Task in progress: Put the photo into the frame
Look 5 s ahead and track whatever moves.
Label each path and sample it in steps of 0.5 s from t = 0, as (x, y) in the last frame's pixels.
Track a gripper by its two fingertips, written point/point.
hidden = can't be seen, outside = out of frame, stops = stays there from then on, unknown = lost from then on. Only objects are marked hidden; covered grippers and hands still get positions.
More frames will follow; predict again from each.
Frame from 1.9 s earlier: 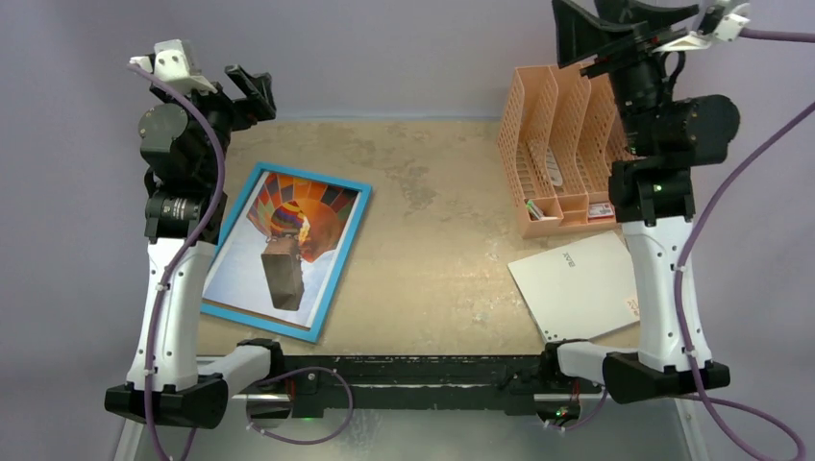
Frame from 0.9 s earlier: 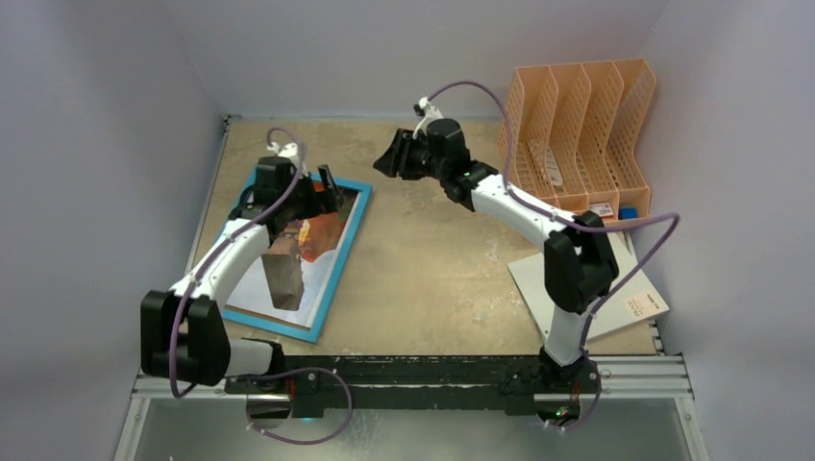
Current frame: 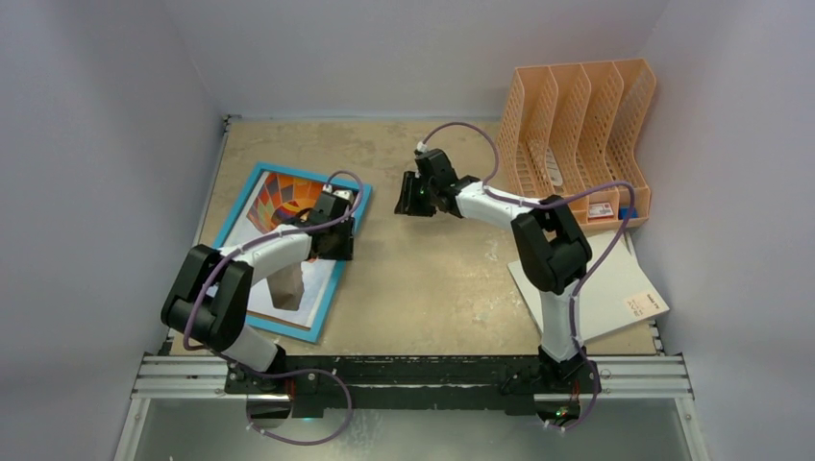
blue wooden picture frame: (285, 246) (287, 222) (288, 197) (305, 178) (338, 167) (363, 158) (387, 148) (427, 143) (460, 175) (450, 182) (444, 190)
robot's left gripper: (339, 254)/(351, 255) (344, 226)/(353, 227) (339, 191)/(348, 191) (347, 146)/(357, 146) (374, 135)/(383, 133) (383, 124)/(390, 121) (376, 120)/(400, 110) (343, 124)/(376, 112) (323, 154)/(358, 142) (315, 180)/(351, 170) (310, 191)/(345, 181)
robot's right gripper: (396, 211)/(407, 212) (396, 205)/(407, 207) (376, 202)/(386, 200) (376, 191)/(375, 186) (375, 178)/(372, 178) (378, 161)/(376, 161) (387, 151)/(387, 152) (407, 131)/(409, 133) (414, 169)/(418, 171) (392, 188)/(397, 190) (380, 205)/(387, 207)

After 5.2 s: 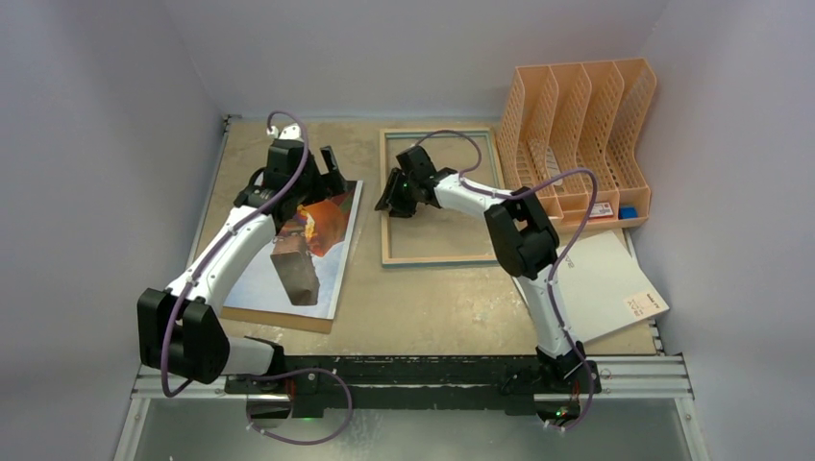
clear plastic sheet: hidden hidden hidden hidden hidden hidden hidden (298, 227) (322, 217) (339, 217) (349, 220)
robot's left gripper: (309, 192)/(344, 182) (309, 198)/(341, 188) (302, 221)/(325, 211) (292, 236)/(312, 227) (292, 240)/(311, 231) (292, 241)/(310, 233) (293, 240)/(310, 233) (270, 225)/(302, 211) (250, 218)/(281, 202) (262, 239)/(291, 224) (265, 243)/(293, 228)
robot's right gripper: (378, 208)/(390, 213) (371, 190)/(382, 194) (359, 208)/(369, 213) (359, 207)/(370, 212) (351, 211)/(361, 217) (345, 221)/(350, 224) (347, 223)/(347, 223) (347, 209)/(347, 209) (364, 188)/(364, 188) (419, 187)/(419, 187) (407, 196)/(420, 201)

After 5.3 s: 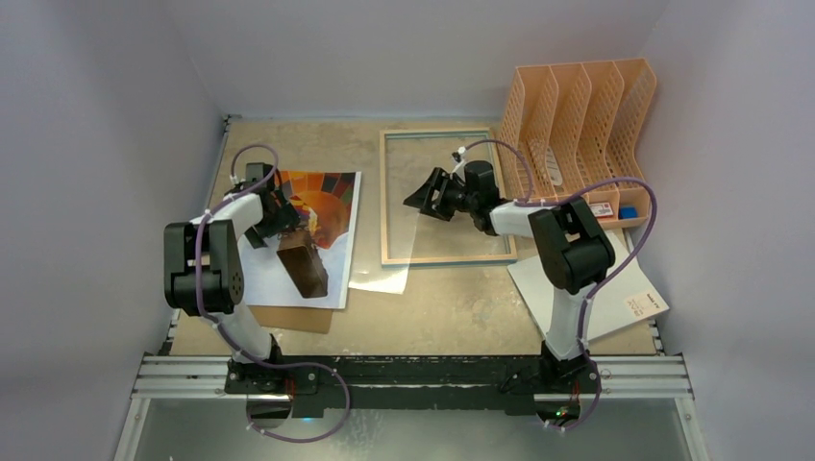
blue wooden picture frame: (444, 196) (444, 196) (444, 196) (444, 196) (444, 196) (444, 196) (444, 196) (441, 198) (433, 207) (425, 227) (428, 232)
clear plastic sheet: (357, 223) (351, 225) (345, 226) (344, 219) (374, 198) (434, 177) (462, 163) (456, 166) (444, 174) (431, 192) (428, 204)
robot's left gripper: (266, 244)/(293, 228) (266, 244)/(293, 228) (266, 244)/(293, 228) (266, 244)/(293, 227) (271, 223)/(300, 206) (312, 203)/(340, 191) (366, 214)/(387, 208) (378, 215)/(387, 214) (367, 223)/(374, 223) (359, 243)/(365, 243) (355, 245)/(372, 243)
robot's right gripper: (404, 202)/(417, 210) (399, 214)/(414, 223) (381, 224)/(390, 232) (383, 221)/(383, 221) (411, 176)/(411, 176) (475, 143)/(475, 143) (504, 114)/(504, 114) (500, 117)/(500, 117) (478, 134)/(478, 134) (466, 159)/(466, 159) (465, 168)/(465, 168)

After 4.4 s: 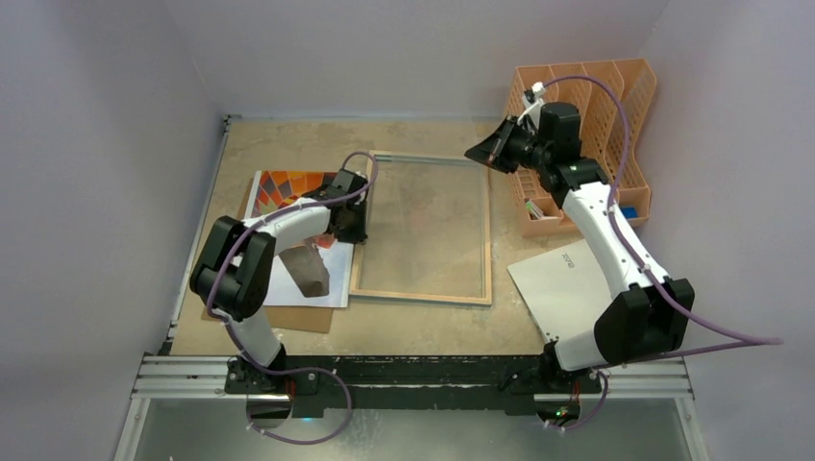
clear plastic sheet: (432, 190) (428, 204) (427, 204) (422, 206) (420, 206) (420, 211) (419, 216) (421, 221) stops
robot's left gripper: (358, 240)/(364, 240) (358, 248)/(371, 247) (346, 225)/(360, 223) (352, 233)/(364, 230) stops
robot's right gripper: (468, 153)/(468, 153) (465, 170)/(465, 170) (463, 169)/(463, 169) (454, 174)/(454, 174) (449, 174)/(449, 174) (446, 179)/(448, 182) (446, 195)/(451, 201) (450, 206)/(450, 207) stops

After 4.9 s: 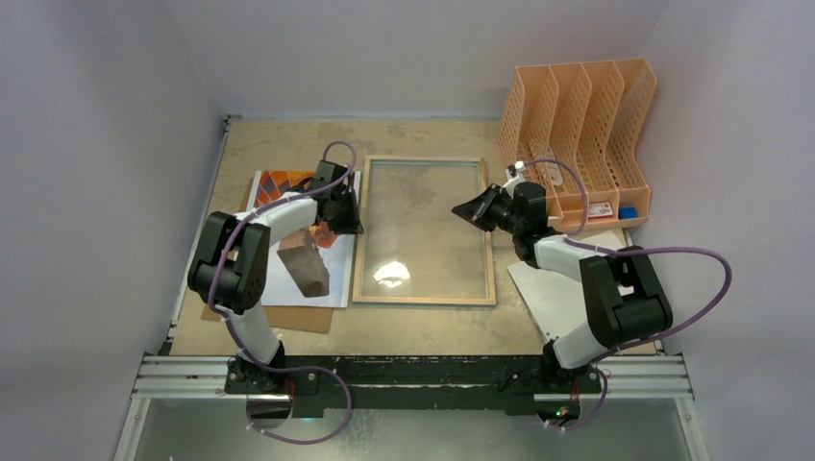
robot's left gripper: (356, 231)/(361, 230) (355, 230)/(361, 229) (355, 230)/(361, 229) (353, 230)/(362, 229) (352, 231)/(362, 229) (361, 232)/(370, 230) (343, 223)/(361, 220) (316, 234)/(330, 231) (302, 249)/(314, 245) stops
robot's right gripper: (452, 209)/(452, 209) (450, 211)/(455, 214) (447, 206)/(463, 217) (459, 214)/(479, 227) (472, 205)/(490, 214) (450, 212)/(459, 215) (410, 195)/(422, 198) (339, 211)/(348, 213) (337, 230)/(348, 233) (338, 227)/(352, 230) (342, 226)/(356, 228)

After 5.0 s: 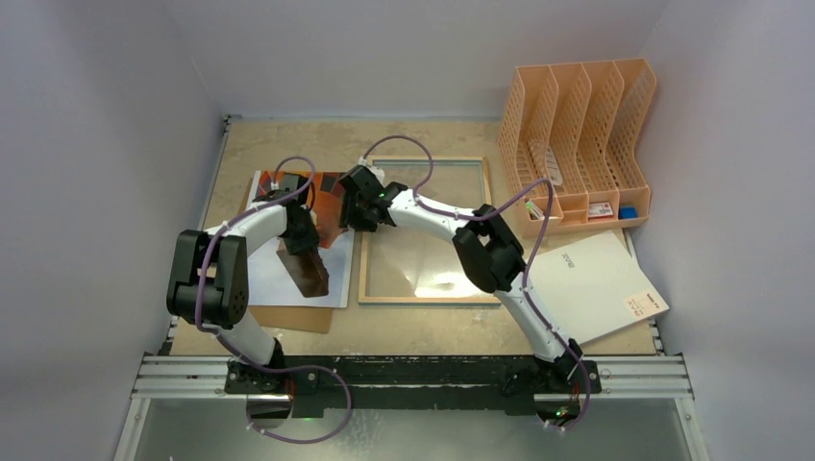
hot-air balloon photo: (297, 237) (297, 237) (295, 237) (295, 236) (294, 233) (327, 205) (355, 234) (354, 234) (356, 232) (393, 201) (446, 198)
robot's left gripper: (304, 252)/(314, 249) (305, 251)/(314, 248) (306, 250)/(314, 247) (306, 250)/(314, 247) (300, 224)/(309, 221) (306, 192)/(334, 183) (324, 206)/(345, 197) (319, 244)/(336, 237) (322, 232)/(342, 223) (326, 213)/(352, 202) (346, 220)/(369, 210)
robot's right gripper: (342, 226)/(356, 228) (342, 233)/(352, 236) (334, 230)/(342, 232) (340, 237)/(347, 239) (335, 228)/(335, 228) (365, 197)/(365, 197) (402, 225)/(402, 225) (395, 218)/(398, 219) (401, 221)/(401, 221) (429, 182)/(429, 182) (475, 174)/(475, 174)

